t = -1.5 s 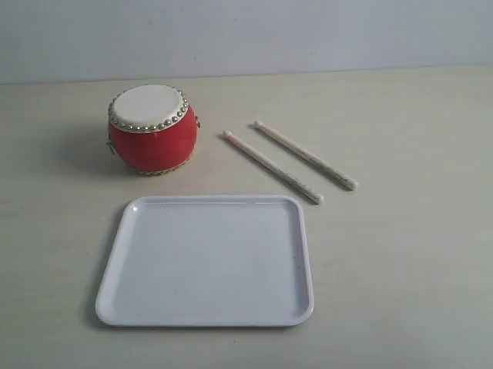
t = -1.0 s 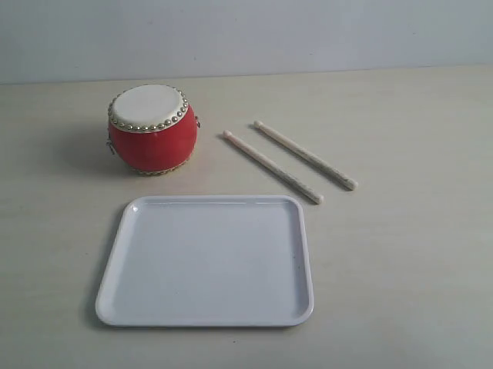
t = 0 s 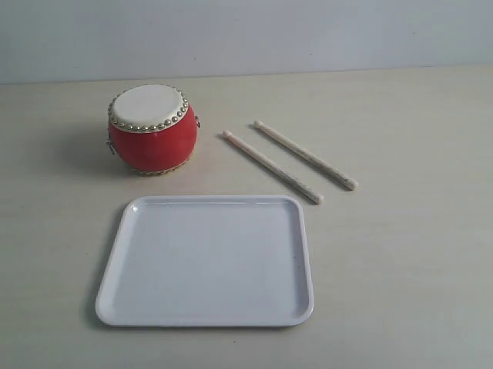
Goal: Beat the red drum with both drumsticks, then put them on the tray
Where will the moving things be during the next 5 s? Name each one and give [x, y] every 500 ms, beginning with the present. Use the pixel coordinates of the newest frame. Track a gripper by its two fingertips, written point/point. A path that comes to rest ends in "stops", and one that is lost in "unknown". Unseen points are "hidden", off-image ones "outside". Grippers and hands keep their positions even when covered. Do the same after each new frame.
pale wooden drumstick: [273, 168] [273, 168] [273, 168] [273, 168] [273, 168] [272, 168] [270, 169] [268, 171] [255, 132] [209, 102] [172, 81]
robot's right gripper: outside outside outside [482, 13]/[483, 13] [330, 165]/[330, 165] [287, 177]/[305, 161] [285, 196]/[302, 180] [291, 193]/[298, 187] [289, 125]/[298, 120] [270, 127]/[278, 122] [193, 131]/[198, 126]

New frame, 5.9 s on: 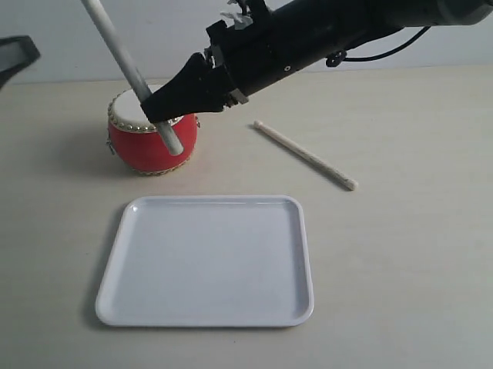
pale wooden drumstick: [128, 65] [126, 66] [124, 65] [113, 69] [92, 80] [91, 75] [91, 75] [91, 74] [90, 76] [89, 79] [88, 80]
robot's left gripper: [43, 53]/[44, 52] [90, 75]/[102, 71] [116, 83]/[129, 86] [115, 86]/[132, 87] [115, 86]/[132, 87] [116, 86]/[132, 87] [122, 87]/[127, 86] [123, 87]/[127, 87] [121, 91]/[126, 91] [118, 97]/[124, 97] [117, 99]/[123, 99]
robot's right gripper: [143, 115]/[147, 112] [139, 124]/[144, 122] [135, 120]/[140, 119] [134, 118]/[139, 116] [107, 136]/[112, 133] [102, 127]/[107, 125] [102, 126]/[107, 124] [97, 128]/[111, 121] [119, 132]/[137, 121] [246, 113]/[264, 103] [306, 134]/[330, 117]

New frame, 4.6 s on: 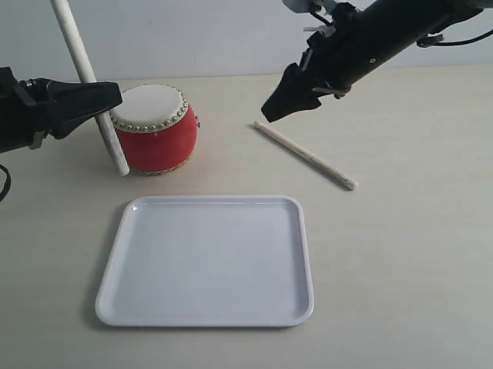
pale wooden drumstick: [89, 79] [88, 80] [88, 80] [88, 81] [88, 81] [89, 82] [89, 83] hidden hidden [43, 132] [48, 136]
pale wooden drumstick: [306, 155] [306, 155] [306, 155] [306, 155] [306, 155] [306, 155] [300, 159] [295, 110] [290, 61] [283, 85] [266, 102]
robot's left gripper: [118, 97]/[124, 97] [117, 100]/[123, 100] [117, 100]/[123, 100] [117, 100]/[123, 100] [117, 100]/[123, 100] [118, 102]/[124, 102] [118, 103]/[124, 104] [88, 93]/[97, 92] outside outside/[4, 157] [21, 177]/[29, 184]
robot's right gripper: [265, 117]/[286, 106] [308, 140]/[332, 123] [316, 166]/[336, 148] [317, 179]/[335, 162] [317, 180]/[336, 164] [318, 185]/[337, 169] [327, 180]/[333, 174] [312, 135]/[320, 131] [315, 85]/[323, 81] [323, 123]/[331, 118] [294, 93]/[303, 87]

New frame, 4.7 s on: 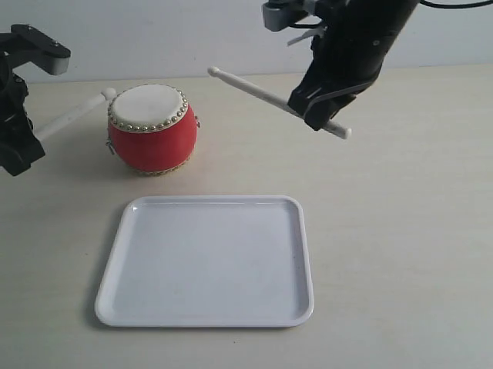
pale wooden drumstick: [43, 132] [51, 138] [60, 140] [67, 142] [62, 118] [45, 69] [39, 54] [34, 60] [29, 66] [29, 66] [38, 81]
pale wooden drumstick: [280, 102] [257, 102] [230, 65] [222, 42] [220, 27] [222, 66] [226, 114] [230, 62] [234, 10] [221, 35] [212, 59]
robot's left gripper: [13, 162]/[21, 170] [24, 176]/[32, 184] [42, 147]/[51, 154] [53, 130]/[62, 136] [63, 168]/[72, 173] [22, 85]/[34, 92] [26, 91]/[37, 98] [69, 181]/[79, 185] [31, 121]/[42, 126] [7, 87]/[20, 93] [29, 113]/[41, 118]
robot's right gripper: [311, 124]/[319, 118] [286, 112]/[294, 105] [254, 80]/[263, 75] [249, 70]/[258, 64] [251, 57]/[260, 51] [243, 79]/[252, 74] [249, 147]/[257, 140] [269, 20]/[280, 12] [264, 22]/[275, 13] [238, 164]/[246, 158] [244, 72]/[254, 65]

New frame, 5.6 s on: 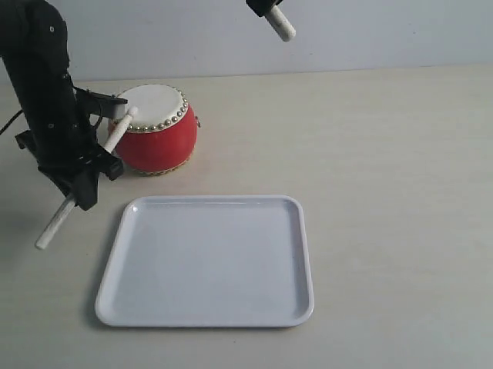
pale wooden drumstick: [87, 178] [55, 85] [35, 66] [89, 155] [73, 120] [46, 68] [47, 68] [66, 96] [78, 105] [58, 94] [24, 91]
pale wooden drumstick: [235, 0] [226, 0] [213, 144] [223, 24] [210, 44] [200, 130] [223, 0] [246, 80] [265, 160] [248, 209] [212, 212]
robot's left gripper: [81, 203]/[90, 207] [53, 115]/[64, 119] [38, 93]/[50, 98] [90, 167]/[100, 170] [81, 153]/[92, 156] [54, 96]/[66, 99] [55, 96]/[66, 99] [78, 108]/[90, 110] [108, 147]/[119, 150] [84, 132]/[96, 136] [32, 130]/[45, 133]
robot's right gripper: [255, 8]/[267, 0] [248, 39]/[259, 32] [243, 175]/[251, 169] [242, 14]/[254, 6] [243, 16]/[254, 8] [228, 161]/[236, 156] [242, 35]/[253, 28] [282, 98]/[293, 92] [303, 215]/[312, 206] [302, 246]/[302, 234] [266, 219]/[265, 208]

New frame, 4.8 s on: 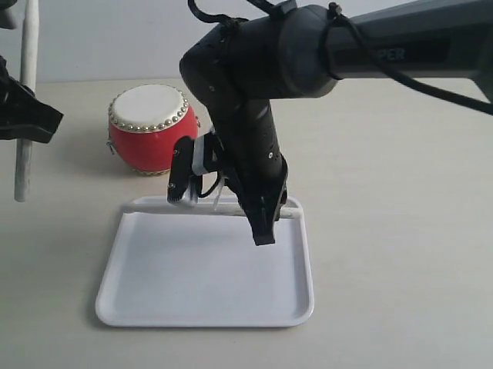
pale wooden drumstick: [27, 92] [20, 88] [20, 89] [21, 90] [23, 91] [27, 88] [55, 81] [63, 69] [71, 66] [75, 67] [75, 68]
pale wooden drumstick: [212, 210] [211, 216] [211, 220] [210, 223] [210, 227] stops
robot's left gripper: [40, 131]/[52, 135] [32, 127]/[45, 131] [36, 131]/[49, 135] [37, 131]/[49, 134] [37, 131]/[49, 134] [43, 127]/[55, 130] [80, 117]/[91, 118] [91, 86]/[102, 81] [101, 83]/[110, 76] [103, 85]/[113, 78] [94, 91]/[124, 71]
robot's right gripper: [271, 221]/[270, 209] [267, 222]/[266, 211] [265, 225]/[264, 213] [267, 242]/[266, 213] [265, 228]/[264, 191] [241, 208]/[251, 173] [140, 166]/[163, 149] [102, 118]/[131, 105] [86, 117]/[115, 104] [93, 116]/[104, 111] [94, 116]/[104, 112]

